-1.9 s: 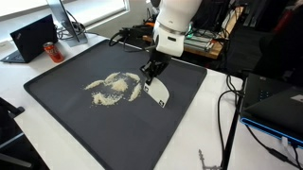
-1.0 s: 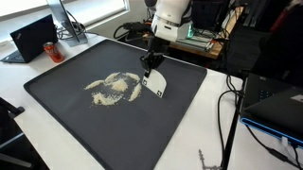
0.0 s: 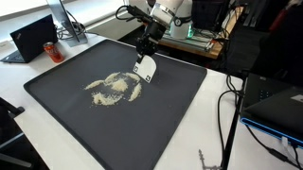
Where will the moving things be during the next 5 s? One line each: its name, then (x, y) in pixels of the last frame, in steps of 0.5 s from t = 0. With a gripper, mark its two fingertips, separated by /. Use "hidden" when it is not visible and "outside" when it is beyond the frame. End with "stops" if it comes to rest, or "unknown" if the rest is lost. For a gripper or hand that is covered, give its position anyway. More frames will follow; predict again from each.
white scraper with markers: (145, 68) (144, 65) (143, 63) (135, 51) (121, 34) (112, 37) (106, 44) (101, 50) (94, 56) (87, 59) (83, 60)
gripper: (139, 63)/(140, 63) (141, 63)/(141, 63) (137, 60)/(138, 60) (132, 49)/(133, 50) (118, 35)/(118, 36) (112, 40)/(112, 40) (108, 45)/(109, 44) (103, 51)/(104, 51) (100, 55)/(101, 55) (96, 60)/(97, 60) (93, 61)/(93, 61)

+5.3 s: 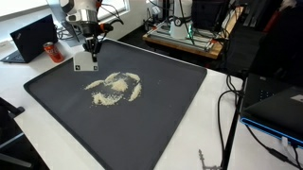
white scraper with markers: (86, 61) (88, 57) (95, 53) (103, 49) (108, 43) (110, 35) (112, 29) (118, 29) (122, 32) (125, 19) (129, 4)
gripper: (96, 62)/(96, 62) (100, 59)/(100, 58) (105, 55)/(105, 55) (115, 54)/(115, 54) (119, 46)/(120, 46) (120, 39)/(120, 39) (120, 33)/(121, 33) (124, 33)/(125, 33) (125, 33)/(126, 34) (128, 22)/(129, 22) outside/(131, 0)

